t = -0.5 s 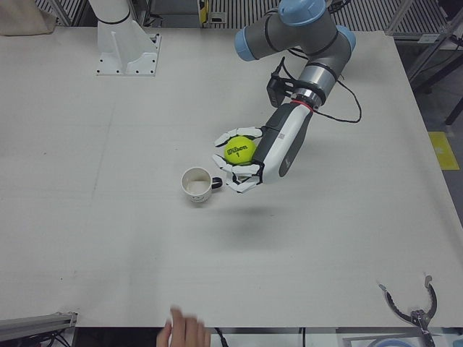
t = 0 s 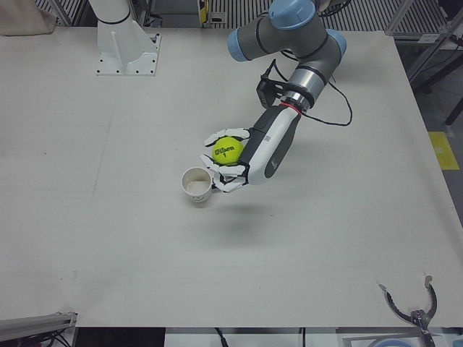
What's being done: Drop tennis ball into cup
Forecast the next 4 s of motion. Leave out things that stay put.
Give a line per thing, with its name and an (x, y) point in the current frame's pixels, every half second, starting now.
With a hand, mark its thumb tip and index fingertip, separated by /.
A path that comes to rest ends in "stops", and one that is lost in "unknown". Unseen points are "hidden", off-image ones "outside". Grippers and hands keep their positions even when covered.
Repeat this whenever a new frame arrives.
yellow tennis ball: (228, 151) (220, 150) (211, 149) (199, 150) (195, 153) (195, 156) (194, 161) (195, 171) (195, 182)
five-fingered robot hand: (205, 145)/(201, 156) (198, 143)/(192, 154) (192, 142)/(183, 152) (182, 143)/(172, 153) (180, 145)/(169, 157) (181, 148)/(168, 163) (187, 147)/(177, 171) (204, 138)/(210, 188) (221, 129)/(243, 205)

